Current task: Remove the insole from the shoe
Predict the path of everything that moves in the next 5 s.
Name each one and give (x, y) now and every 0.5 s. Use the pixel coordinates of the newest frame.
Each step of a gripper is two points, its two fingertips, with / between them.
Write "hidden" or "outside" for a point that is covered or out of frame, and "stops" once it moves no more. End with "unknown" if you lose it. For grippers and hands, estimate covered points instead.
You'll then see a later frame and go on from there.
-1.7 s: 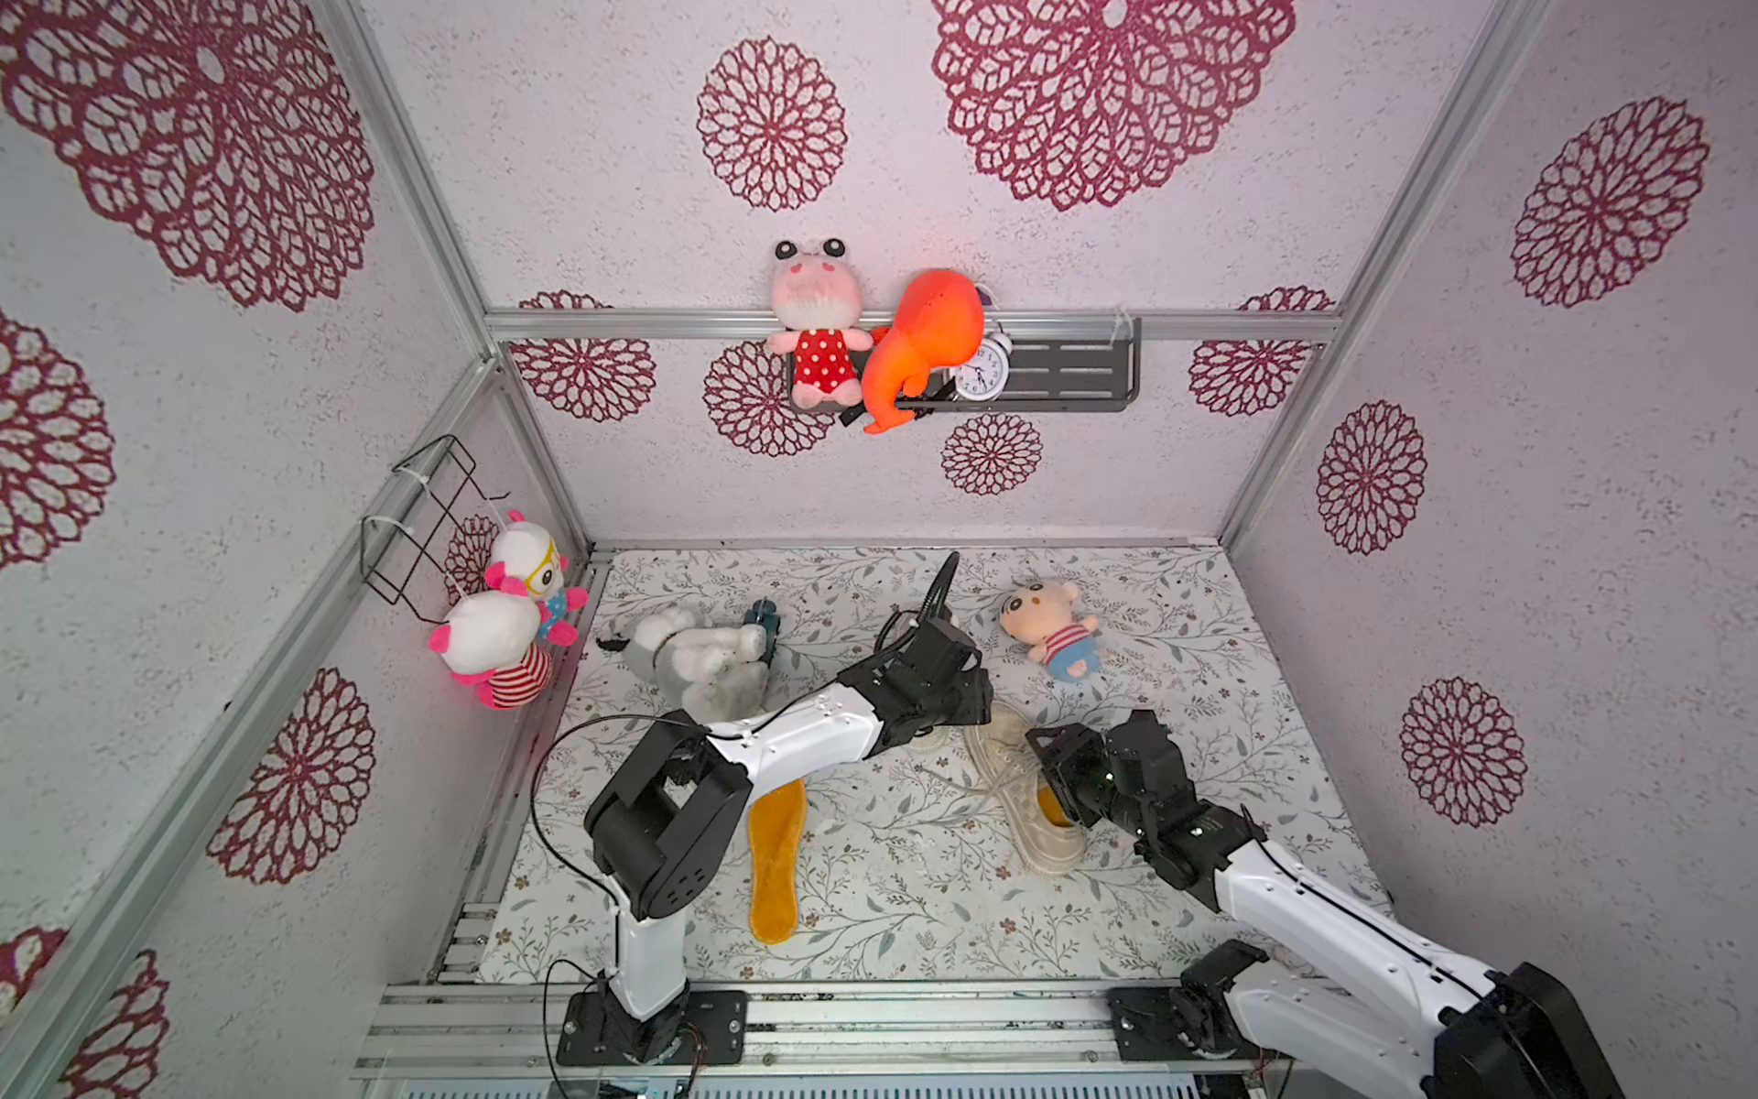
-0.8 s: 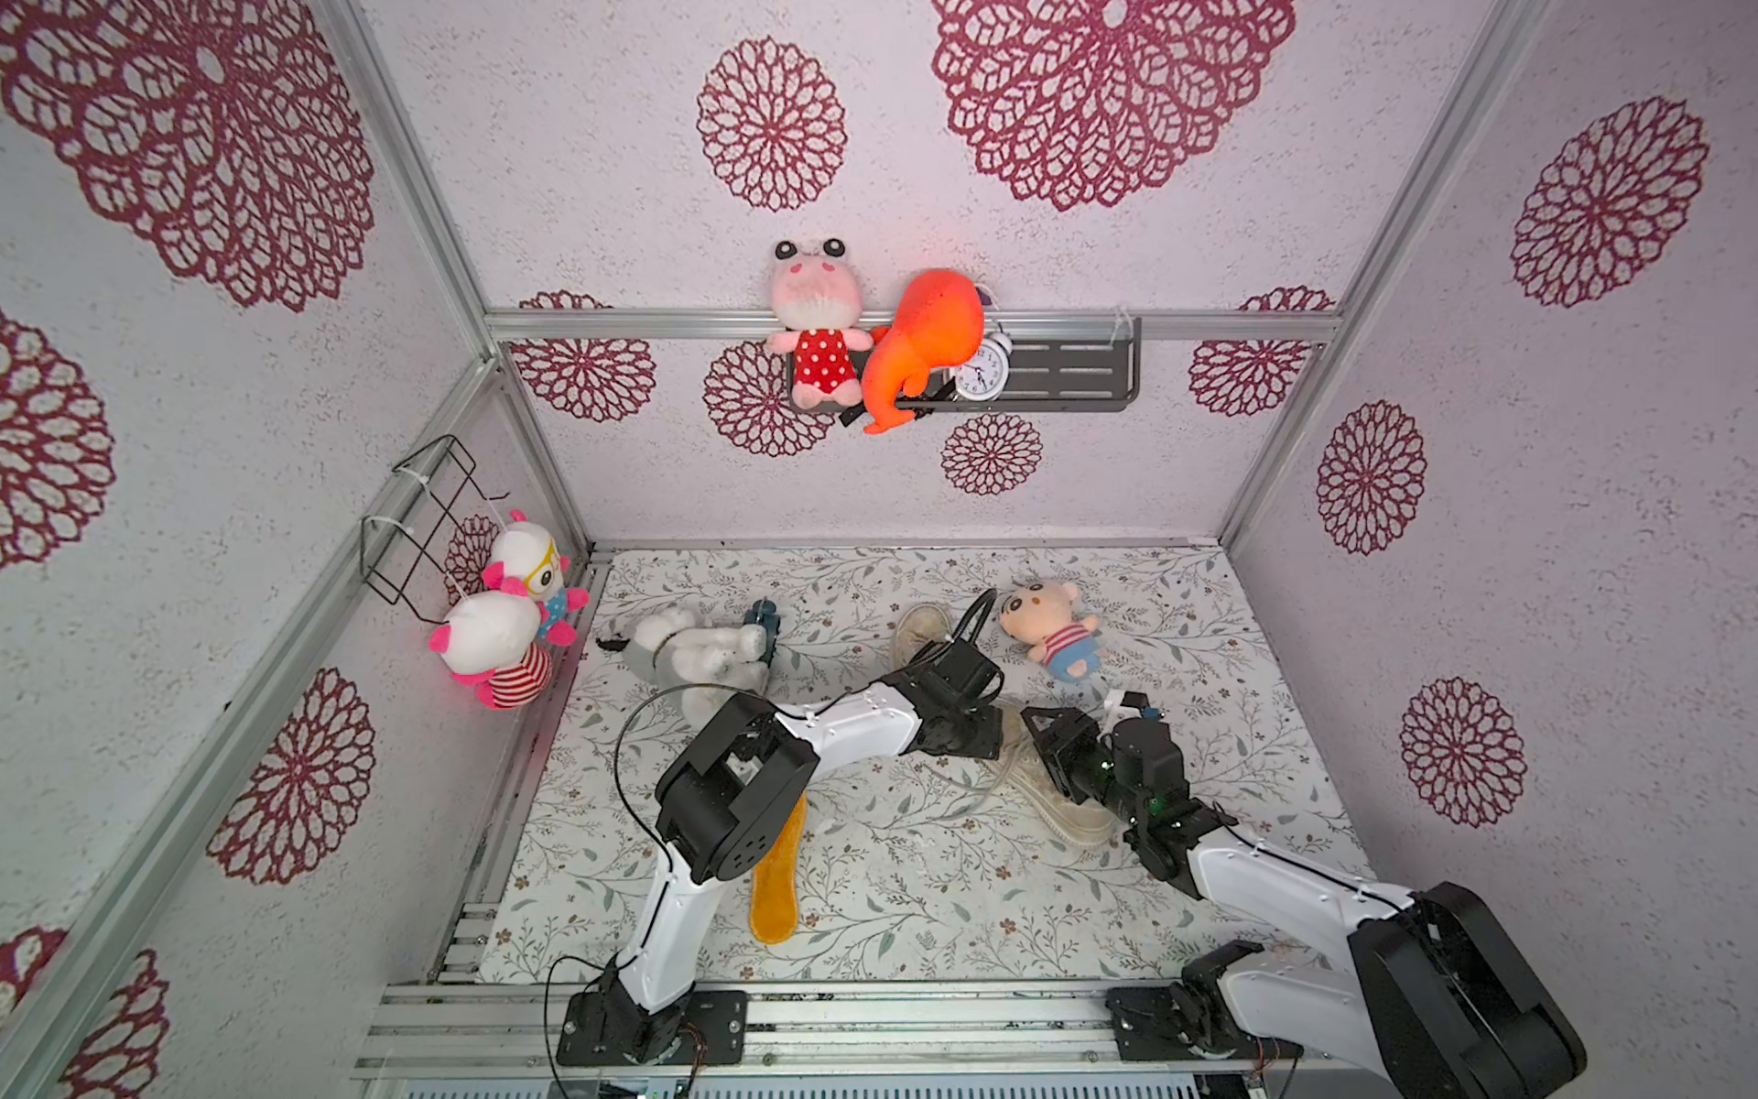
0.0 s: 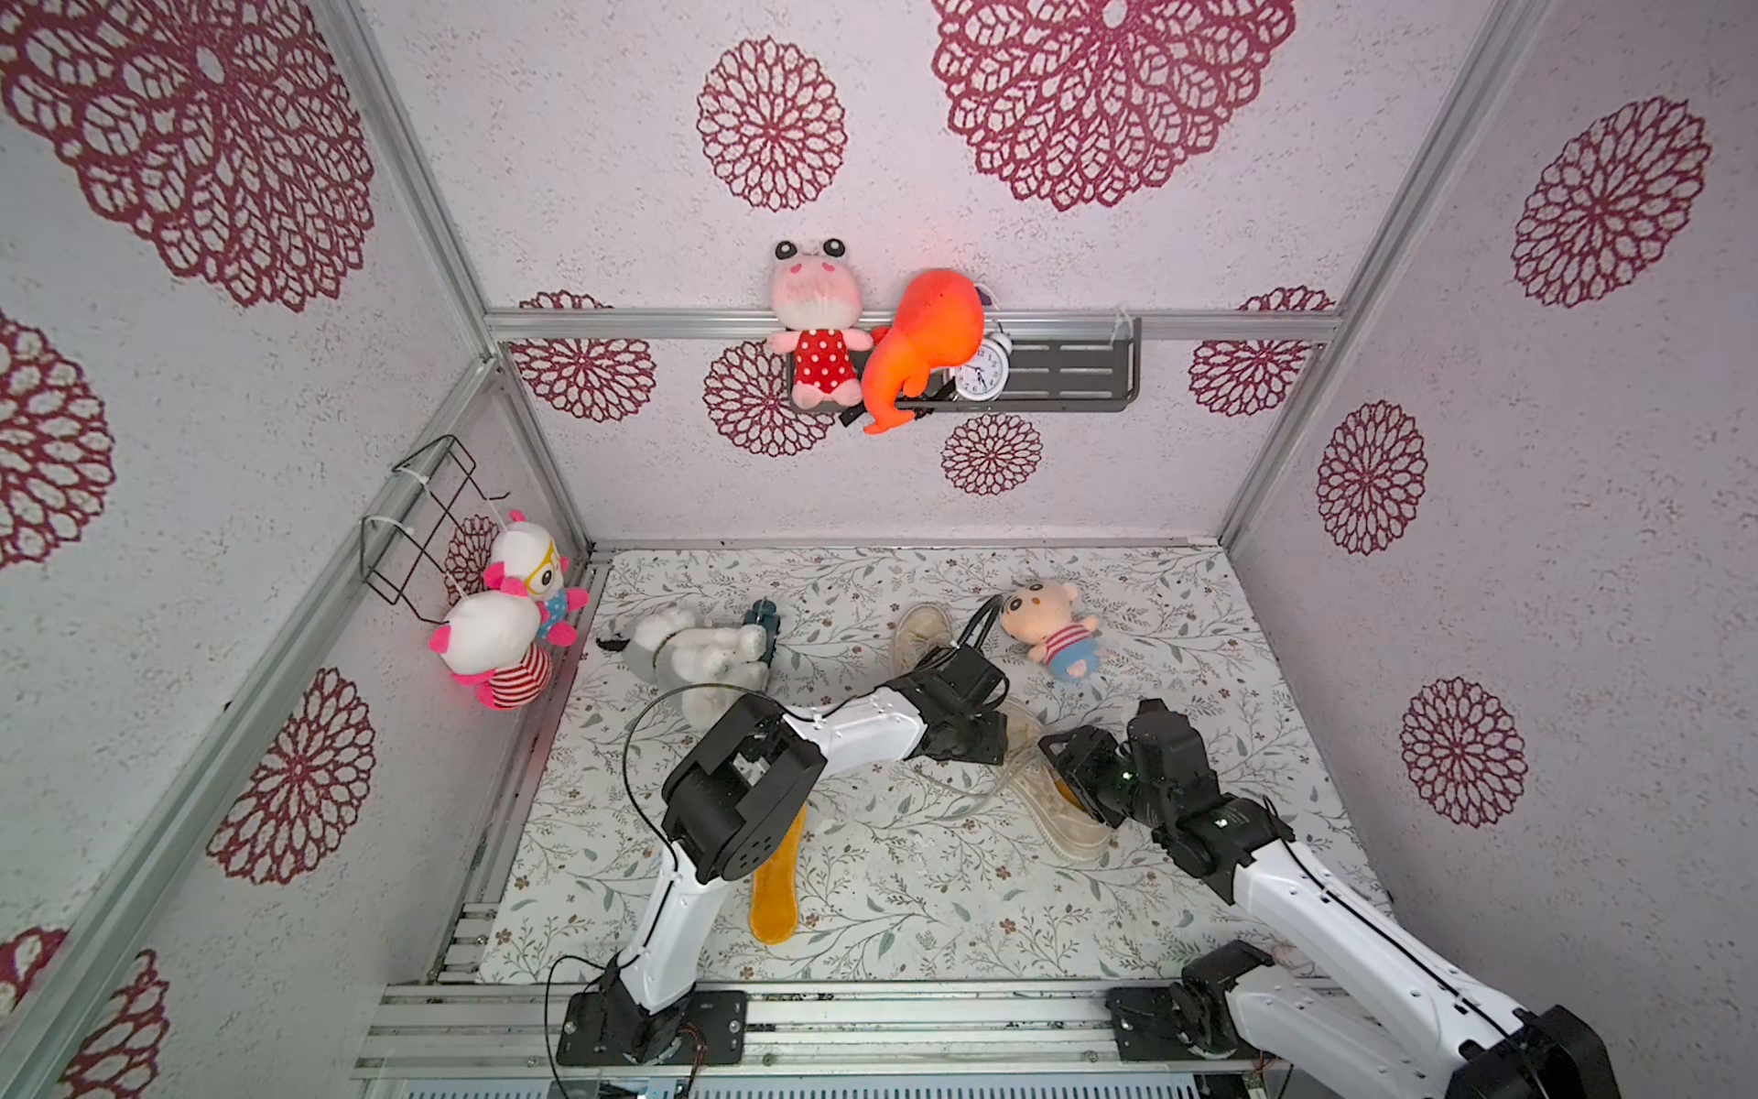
beige sneaker: (1049, 786) (1049, 786) (1049, 786) (1052, 788) (1055, 786) (1061, 794) (1052, 810) (1044, 821) (1045, 818) stops
robot's left gripper: (972, 746)/(1008, 750) (972, 747)/(1008, 750) (970, 747)/(1006, 750) (978, 751)/(1013, 754) (975, 750)/(1011, 753) (979, 755)/(1014, 759) (958, 782)/(996, 786) (961, 738)/(1002, 741) (952, 770)/(993, 775) stops
robot's right gripper: (1042, 741)/(1062, 769) (1029, 744)/(1050, 773) (1017, 733)/(1037, 756) (1023, 739)/(1039, 758) (1027, 730)/(1045, 745) (1025, 737)/(1043, 746) (1045, 791)/(1047, 792) (1037, 797)/(1046, 800) (1042, 768)/(1064, 789) (1034, 752)/(1049, 778) (1030, 726)/(1042, 749)

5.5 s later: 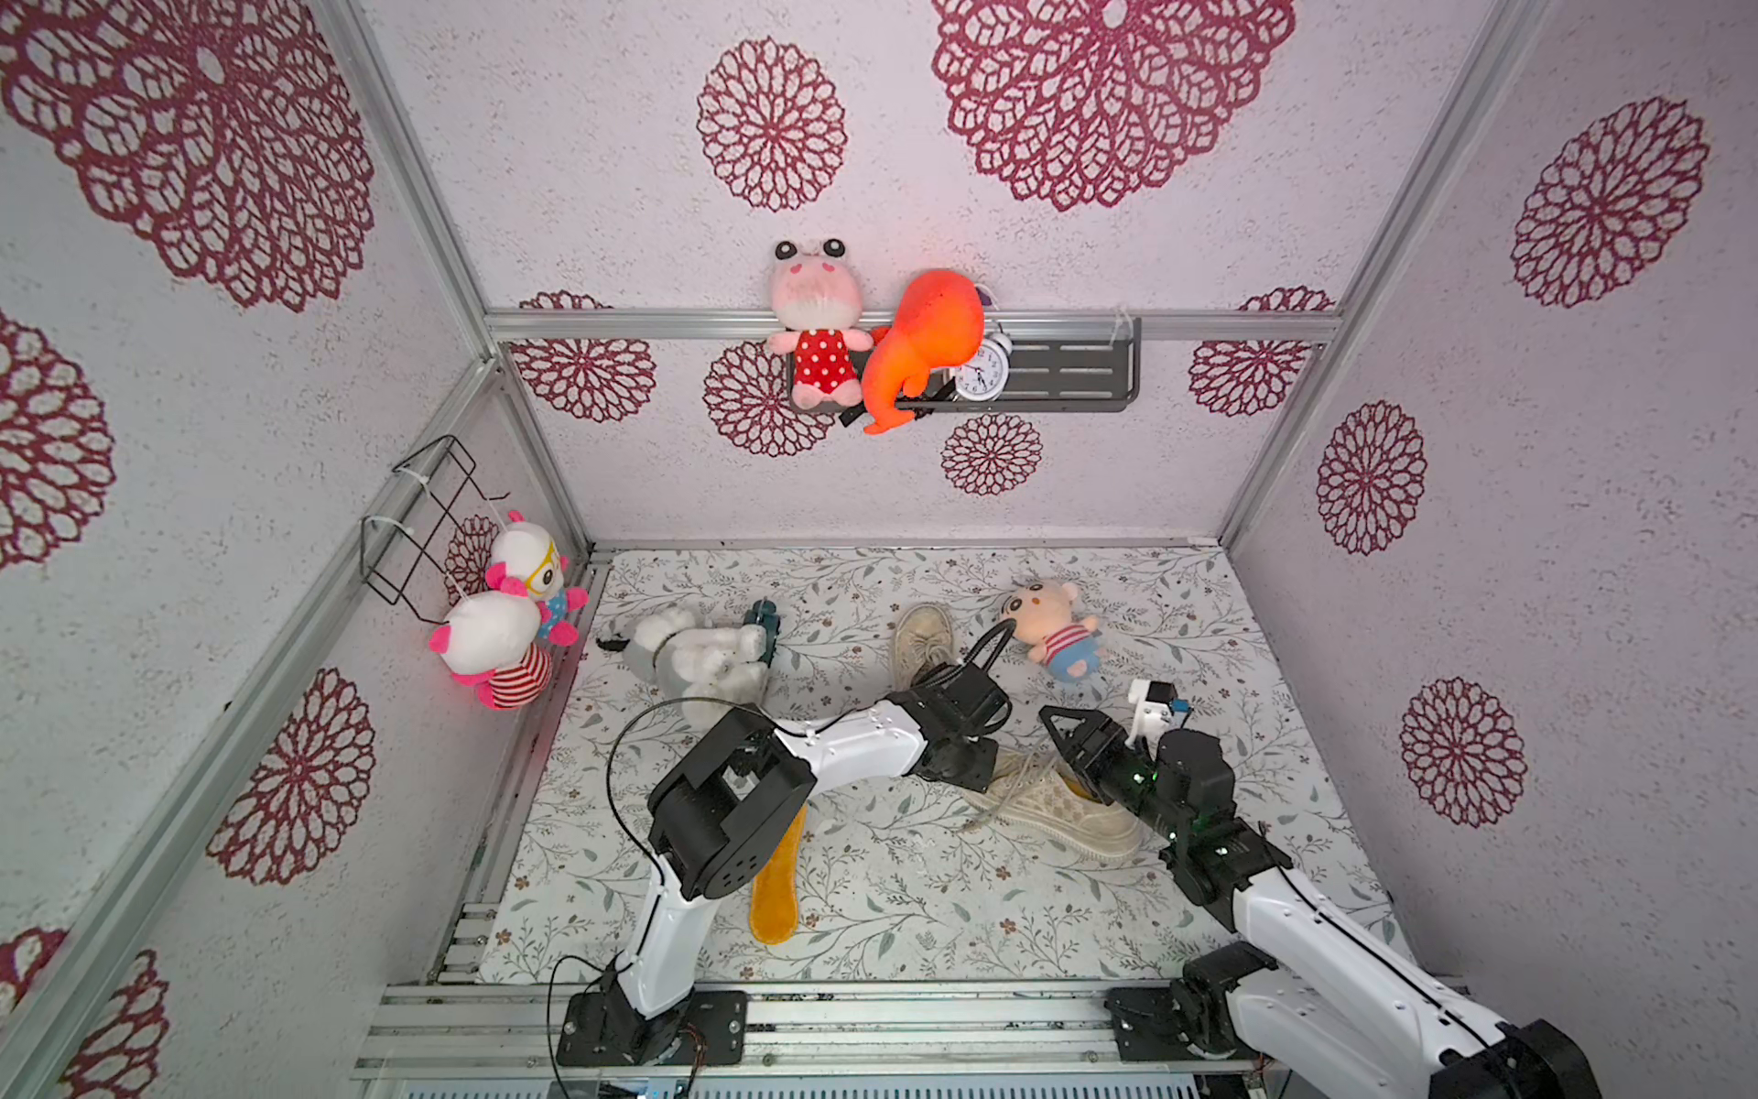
robot's left gripper: (957, 774)/(988, 783) (962, 770)/(993, 780) (967, 766)/(998, 778) (968, 768)/(998, 780) (969, 768)/(998, 781) (970, 766)/(1001, 780) (976, 762)/(1008, 778) (984, 754)/(1017, 772) (968, 707)/(1009, 722) (957, 747)/(998, 756) (957, 764)/(993, 773)
robot's right gripper: (1044, 707)/(1058, 729) (1041, 707)/(1059, 727) (1033, 714)/(1050, 739) (1039, 676)/(1055, 697) (1107, 569)/(1124, 592) (1130, 599)/(1150, 616) (1094, 794)/(1105, 797) (1062, 832)/(1088, 838) (1044, 796)/(1047, 797) (1027, 761)/(1036, 766) (1052, 776)/(1056, 777)

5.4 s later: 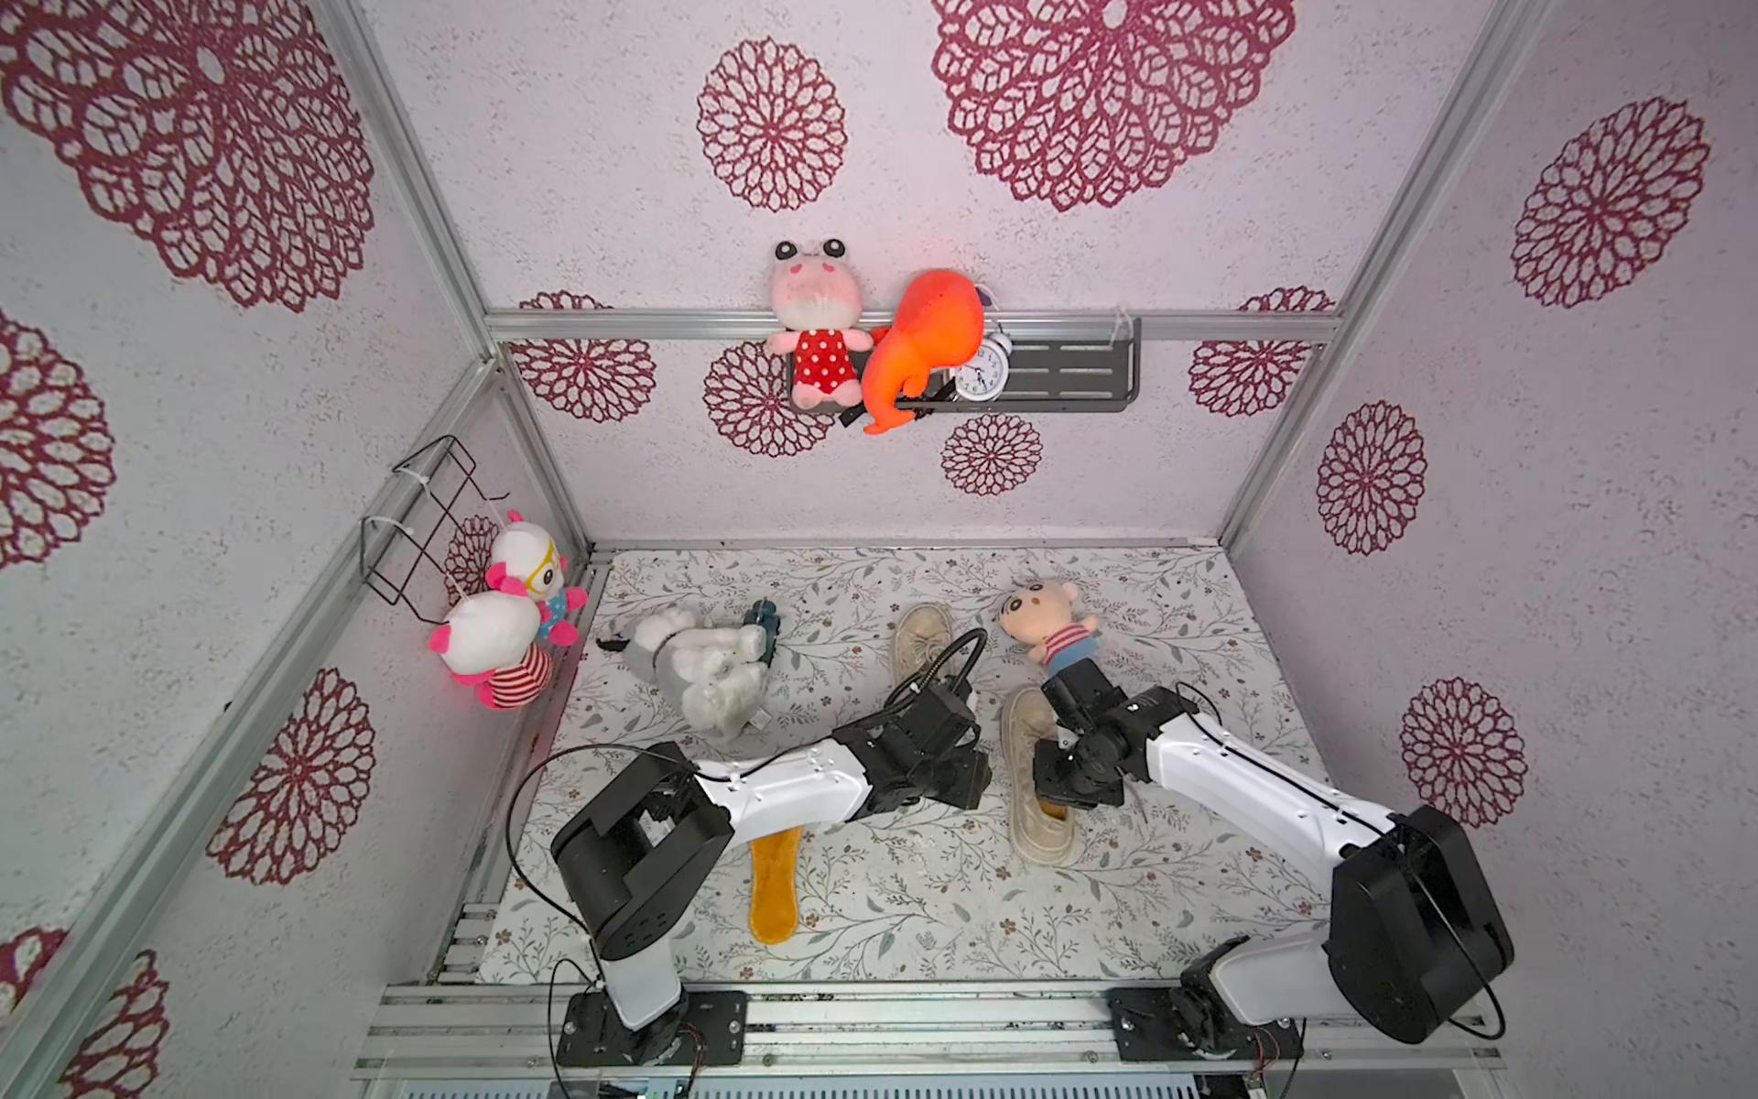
beige sneaker: (1038, 778) (1038, 778) (1038, 778) (1036, 771) (1033, 761) (1033, 761) (1037, 754) (1043, 743) stops
orange insole: (1041, 778) (1041, 778) (1041, 778) (1039, 771) (1036, 761) (1036, 759) (1058, 733) (1091, 695) (1101, 705) (1023, 753) (871, 827)
robot's left gripper: (953, 767)/(988, 776) (945, 761)/(982, 771) (975, 807)/(1015, 846) (997, 801)/(1046, 860) (997, 777)/(1048, 832) (1003, 772)/(1054, 827) (1010, 772)/(1046, 808) (1004, 780)/(1040, 815) (1002, 794)/(1049, 852) (873, 721)/(951, 746) (689, 756)/(760, 718)
robot's right gripper: (1043, 795)/(1052, 796) (1025, 801)/(1062, 804) (1044, 800)/(1048, 800) (1029, 770)/(1032, 771) (1036, 760)/(1040, 761) (1034, 758)/(1038, 760) (1060, 741)/(1064, 743) (1101, 707)/(1104, 708) (1128, 712)/(1132, 713) (1038, 770)/(1042, 770) (886, 839)/(890, 839)

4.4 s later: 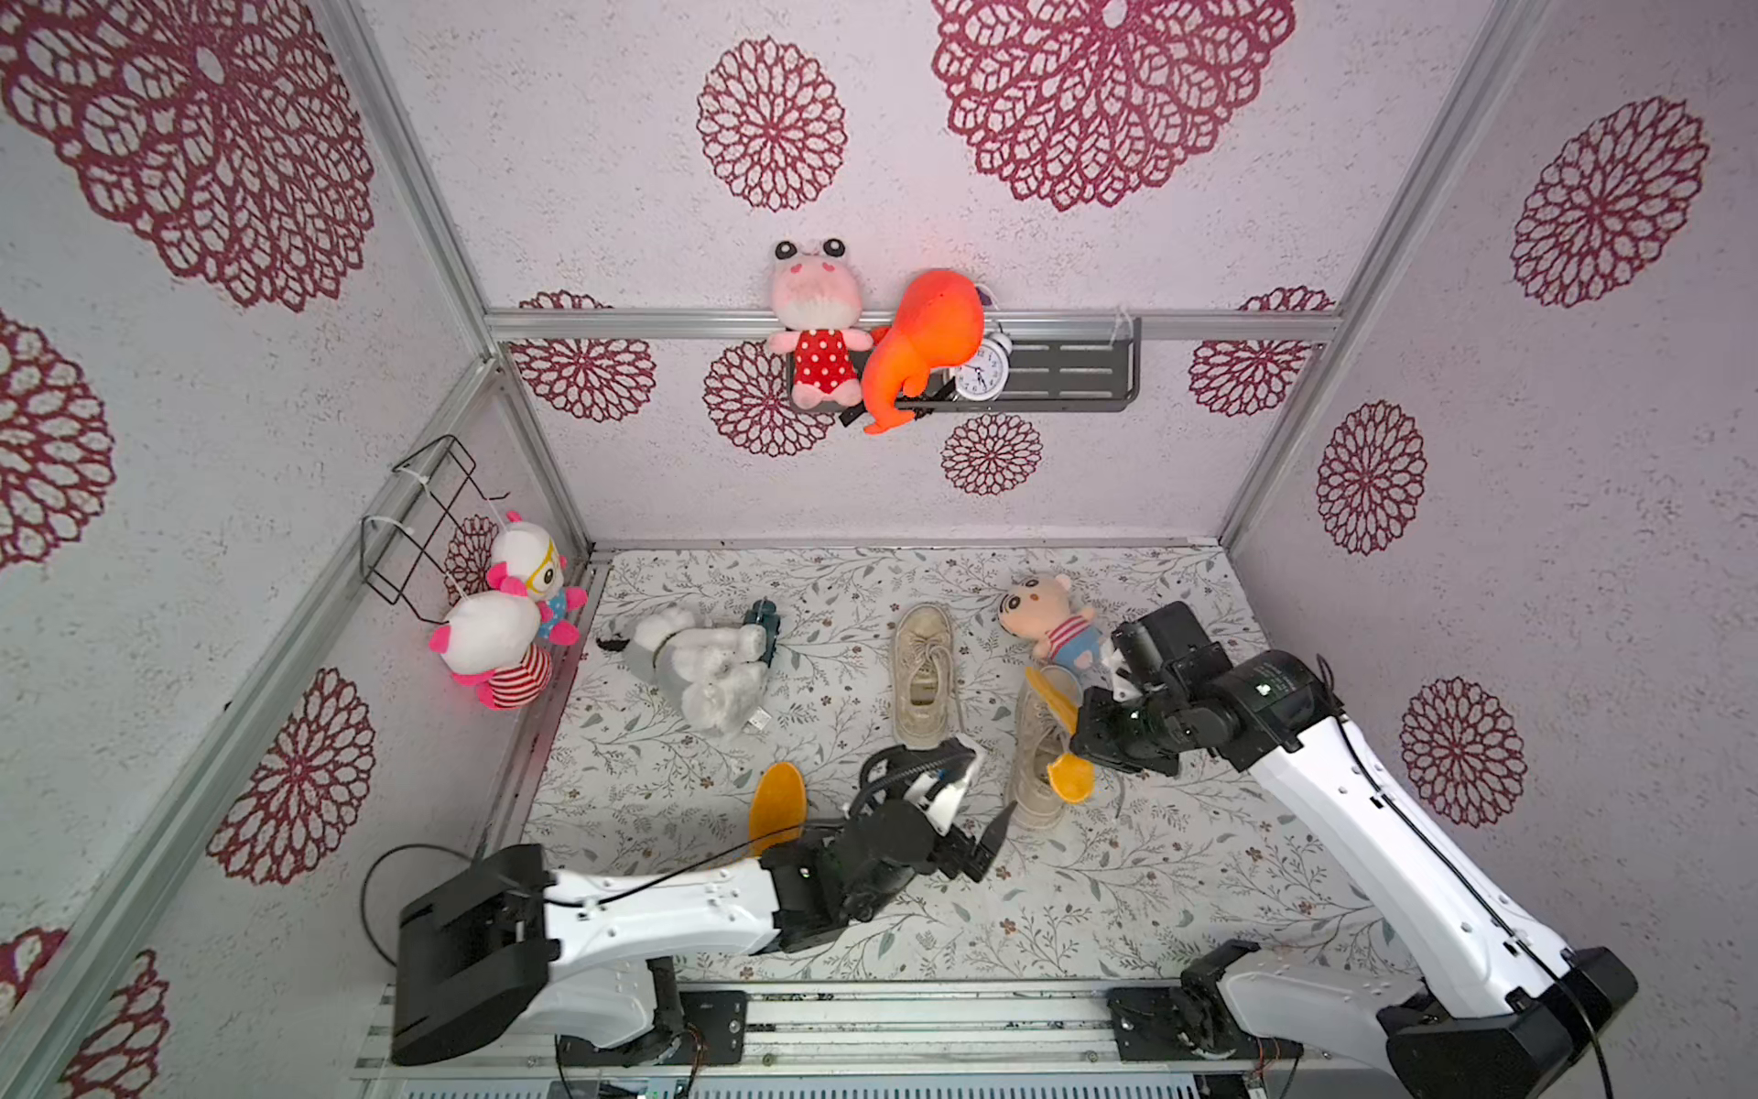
orange insole: (1063, 734) (911, 807) (838, 855) (830, 862) (830, 865) (838, 859) (842, 850) stops
robot's left gripper: (943, 751)/(1010, 802) (714, 741)/(786, 710) (682, 783)/(752, 743) (708, 790)/(777, 754) (721, 800)/(789, 765) (719, 800)/(786, 764) (719, 799)/(786, 762) (719, 799)/(785, 762) (721, 795)/(786, 757) stops
robot's right gripper: (1074, 746)/(1077, 747) (909, 826)/(913, 826) (832, 879)/(847, 877) (831, 870)/(864, 865) (841, 846)/(867, 842) (842, 855)/(844, 855) (862, 841)/(865, 841) (851, 830)/(863, 831) (945, 769)/(976, 771) (1070, 768)/(1106, 776) (1062, 772)/(1077, 774)

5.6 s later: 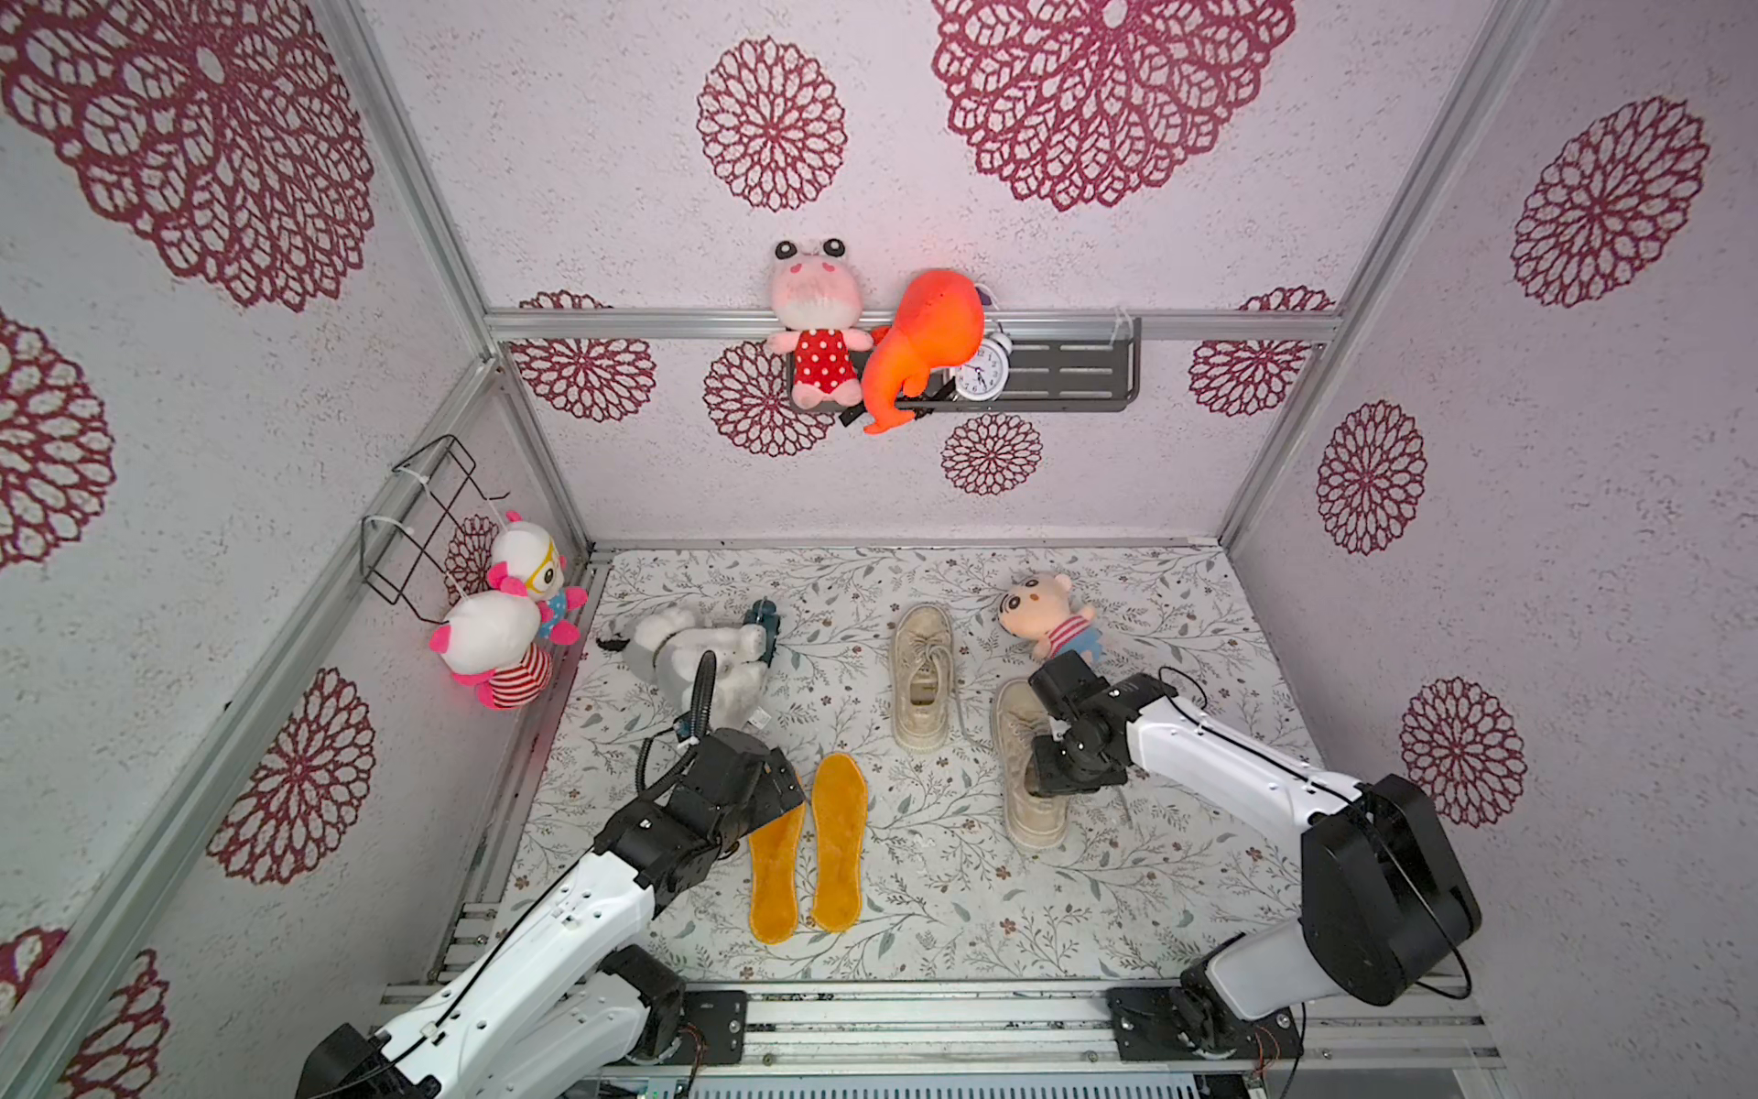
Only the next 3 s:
beige sneaker: (1027, 764) (1001, 712) (992, 681) (981, 668) stops
robot's left gripper: (726, 806)/(790, 769) (722, 796)/(786, 759) (715, 794)/(779, 756) (686, 788)/(750, 747) (592, 761)/(666, 723) (583, 734)/(654, 707) (596, 691)/(664, 670)
robot's right gripper: (1059, 781)/(1062, 781) (1034, 716)/(1036, 716) (1023, 692)/(1025, 692) (1007, 676)/(1028, 676) (1137, 719)/(1175, 726) (1144, 726)/(1188, 733) (1135, 693)/(1205, 704)

